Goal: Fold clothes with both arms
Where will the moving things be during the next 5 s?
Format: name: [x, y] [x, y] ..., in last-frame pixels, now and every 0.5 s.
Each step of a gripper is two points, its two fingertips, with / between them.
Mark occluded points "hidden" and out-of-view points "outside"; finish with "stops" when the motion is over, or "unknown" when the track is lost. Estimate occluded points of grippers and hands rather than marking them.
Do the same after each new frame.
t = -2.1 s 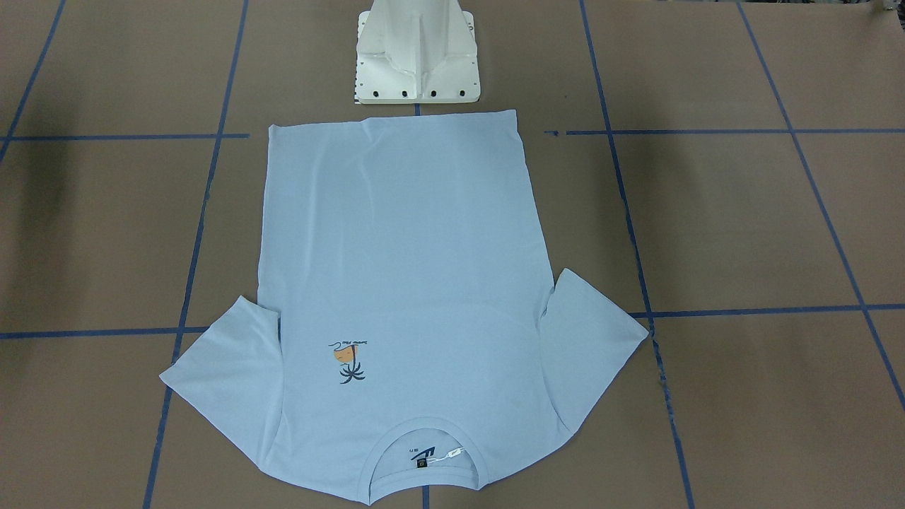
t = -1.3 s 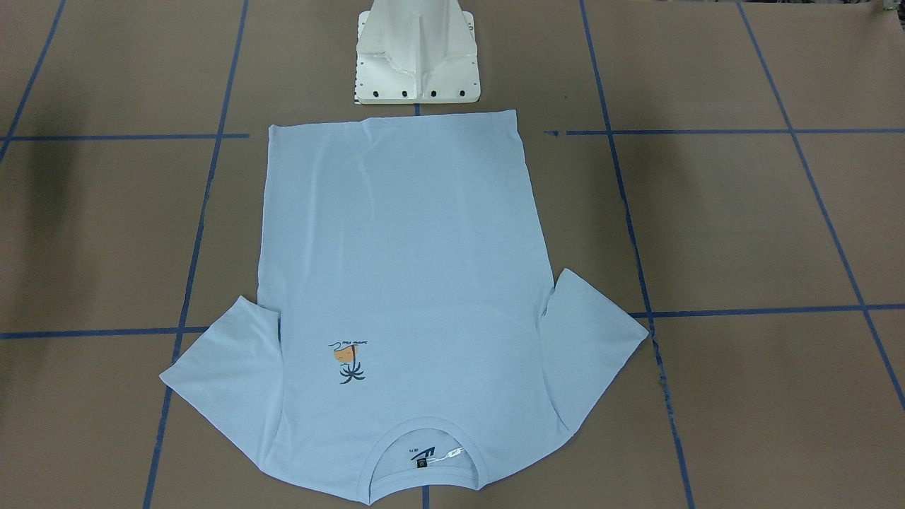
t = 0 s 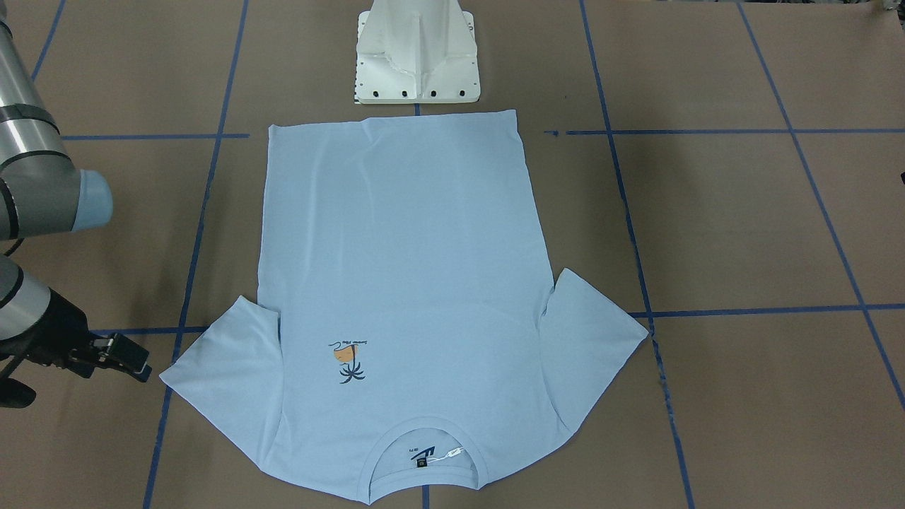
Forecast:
robot's left gripper: outside/[904, 183] outside/[902, 181] outside/[901, 181] outside/[901, 180] outside/[901, 179] outside/[901, 179] outside/[874, 207] [810, 293]/[759, 286] [708, 322]/[666, 332] [660, 321]/[625, 331] [650, 326]/[622, 334]
robot's right gripper: [145, 373]/[91, 370] [184, 388]/[140, 384] [188, 382]/[162, 379] [175, 381]/[175, 381] [217, 380]/[217, 380] [328, 372]/[326, 372] [391, 359]/[363, 355] [403, 318]/[352, 317] [377, 302]/[327, 303] stops

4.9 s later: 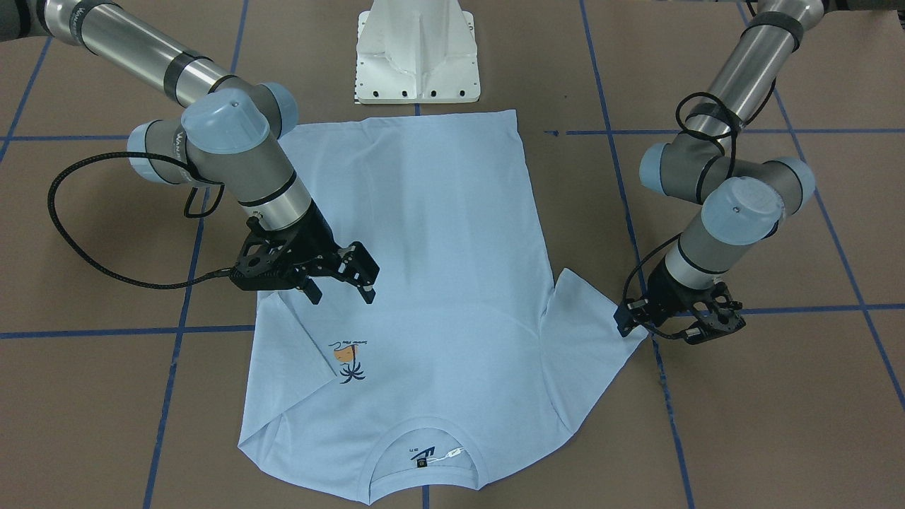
robot's left gripper: [652, 325]/[622, 333] [637, 332]/[632, 333] [612, 333]/[611, 333] [557, 325]/[556, 326] [527, 348]/[526, 349] [505, 342]/[497, 343] [511, 279]/[470, 281] [549, 216]/[505, 213] [550, 202]/[506, 200] [542, 197]/[500, 197] [541, 197]/[499, 197]
robot's right gripper: [371, 301]/[322, 302] [370, 301]/[321, 302] [366, 297]/[317, 299] [361, 296]/[311, 298] [356, 296]/[307, 298] [350, 290]/[302, 292] [345, 287]/[297, 285] [325, 202]/[283, 195] [312, 155]/[276, 144] [297, 141]/[265, 131] [285, 138]/[261, 130]

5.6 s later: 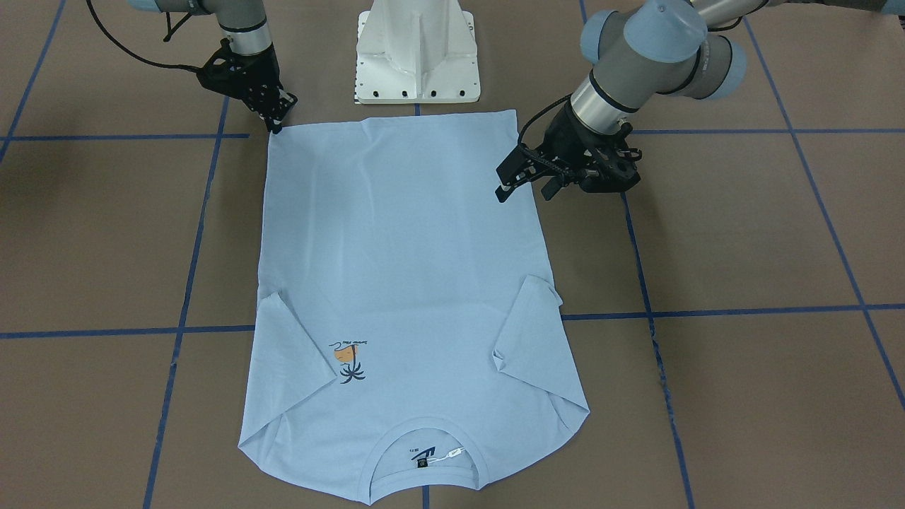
light blue T-shirt: [409, 307] [409, 307] [408, 305] [407, 301] [406, 298] [406, 297] [406, 293] [406, 289] [406, 296] [406, 316] [411, 333]
robot's left gripper: [542, 199]/[500, 199] [521, 182]/[480, 183] [507, 126]/[469, 133] [531, 107]/[496, 117] [533, 107]/[501, 117] [531, 110]/[505, 119] [522, 115]/[514, 118] [513, 105]/[513, 105] [509, 73]/[508, 73] [521, 160]/[520, 160] [570, 279]/[570, 279]
robot's right gripper: [281, 135]/[272, 132] [282, 124]/[282, 124] [287, 116]/[286, 116] [291, 107]/[290, 107] [287, 107]/[286, 107] [286, 108]/[285, 107] [286, 107]/[286, 107] [287, 105]/[287, 105] [275, 88]/[274, 88] [277, 154]/[276, 154] [254, 299]/[253, 298]

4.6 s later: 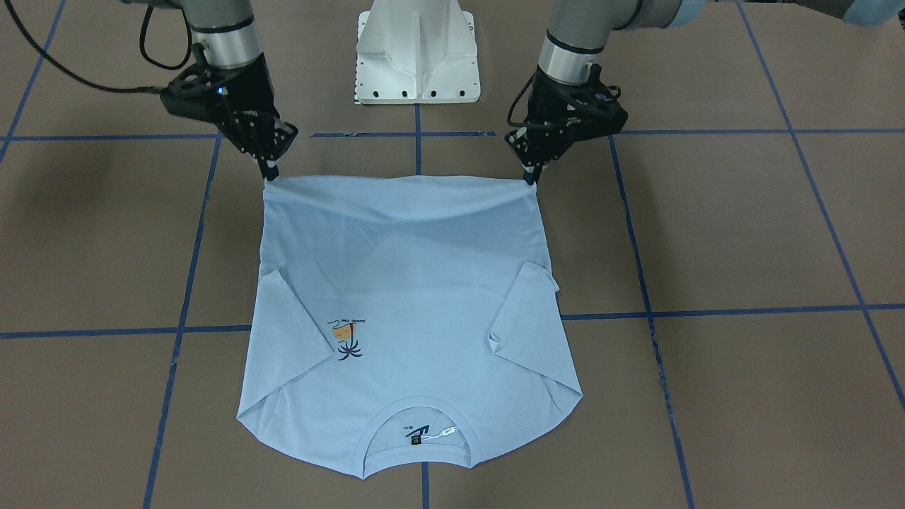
light blue T-shirt: [406, 320] [412, 336] [416, 349] [415, 352] stops
robot's left gripper: [530, 184]/[529, 184] [578, 296]/[578, 296] [597, 363]/[596, 363] [595, 387]/[594, 387] [593, 398]/[593, 398] [597, 394]/[583, 401] [600, 373]/[584, 379] stops
robot's right gripper: [274, 179]/[273, 179] [253, 327]/[252, 327] [253, 402]/[252, 402] [244, 418]/[243, 417] [241, 421]/[240, 421] [250, 419]/[239, 416] [257, 353]/[237, 349] [284, 290]/[260, 283] [287, 281]/[263, 274] [283, 281]/[260, 274] [276, 283]/[256, 277]

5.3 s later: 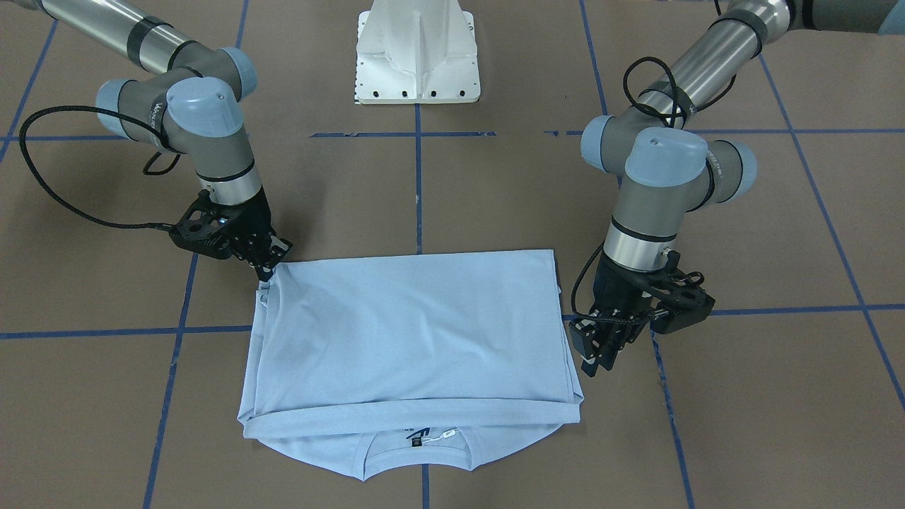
light blue T-shirt: [414, 356] [407, 350] [389, 322] [353, 251] [320, 188] [320, 186] [320, 185] [320, 185] [320, 185] [336, 195] [359, 222]
robot's left gripper: [604, 368]/[588, 374] [604, 368]/[588, 374] [603, 368]/[586, 374] [594, 363]/[577, 369] [550, 319]/[532, 322] [520, 229]/[501, 231] [489, 185]/[465, 191] [475, 190]/[451, 196] [470, 194]/[454, 199] [474, 206]/[473, 206] [506, 267]/[505, 267]
robot's right gripper: [271, 281]/[265, 279] [264, 269]/[264, 269] [244, 238]/[244, 238] [235, 148]/[235, 148] [273, 46]/[272, 46] [286, 50]/[262, 45] [279, 115]/[242, 105] [274, 152]/[236, 141] [273, 154]/[235, 143] [273, 157]/[235, 145] [281, 159]/[242, 148]

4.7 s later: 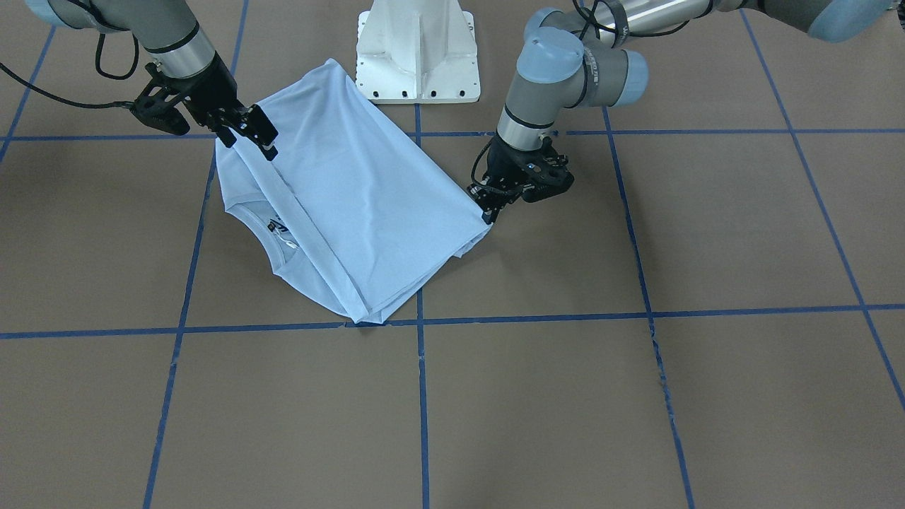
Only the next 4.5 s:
light blue T-shirt: [345, 199] [372, 242] [399, 284] [413, 305] stops
robot's left gripper: [487, 222]/[486, 223] [508, 326]/[507, 326] [514, 415]/[513, 416] [519, 350]/[494, 356] [536, 324]/[512, 328] stops
robot's right gripper: [274, 159]/[236, 147] [289, 158]/[251, 148] [308, 163]/[269, 155] [350, 187]/[308, 182] [368, 188]/[321, 188] [373, 191]/[326, 194] [367, 189]/[321, 194] [370, 189]/[324, 195] [371, 189]/[325, 194] [326, 192]/[279, 199]

